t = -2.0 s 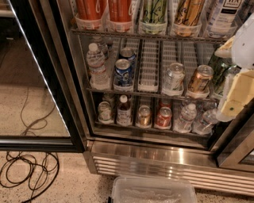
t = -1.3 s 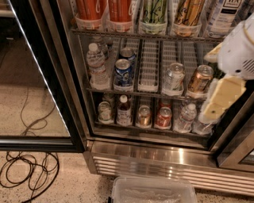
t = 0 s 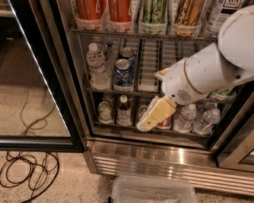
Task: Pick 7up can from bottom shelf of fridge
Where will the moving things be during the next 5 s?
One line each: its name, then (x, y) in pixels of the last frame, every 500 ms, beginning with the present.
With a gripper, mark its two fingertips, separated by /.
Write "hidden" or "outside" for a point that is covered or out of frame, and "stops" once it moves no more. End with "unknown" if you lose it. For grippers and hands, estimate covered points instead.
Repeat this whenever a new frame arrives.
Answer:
robot gripper: (140, 128)/(155, 75) (120, 141)/(139, 86) (95, 157)/(121, 103) (95, 150)/(121, 98) (92, 149)/(121, 98) (87, 156)/(120, 112) (82, 164)/(119, 126) (83, 160)/(121, 125) (84, 157)/(123, 124) (84, 156)/(123, 127) (83, 153)/(124, 128)

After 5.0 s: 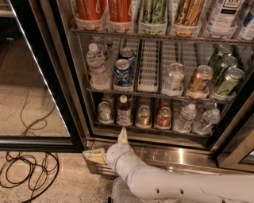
robot gripper: (83, 153)/(124, 128) (83, 152)/(123, 128) (80, 151)/(121, 128) (80, 147)/(121, 128) (82, 143)/(122, 128) (82, 141)/(122, 126) (83, 136)/(122, 123) (85, 131)/(122, 121) (89, 125)/(119, 118) (87, 127)/(122, 120) (85, 127)/(122, 120)

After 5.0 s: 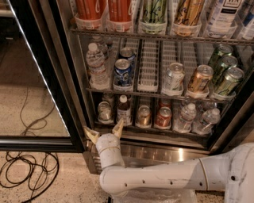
robot gripper: (85, 127)/(122, 120) (87, 124)/(120, 118) (88, 122)/(118, 116) (88, 120)/(117, 115) (88, 118)/(115, 114) (88, 117)/(114, 113) (86, 118)/(113, 113) (86, 118)/(113, 112) (87, 117)/(112, 112) (89, 114)/(113, 110) (91, 111)/(114, 108)

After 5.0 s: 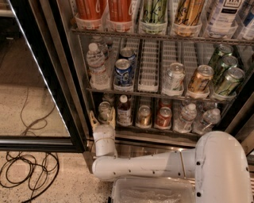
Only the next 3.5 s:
robot gripper: (91, 111)/(114, 108) (92, 111)/(114, 108) (94, 111)/(115, 108) (95, 110)/(114, 108) (96, 110)/(113, 108) (97, 110)/(114, 107) (97, 109)/(115, 106) (97, 112)/(115, 110)

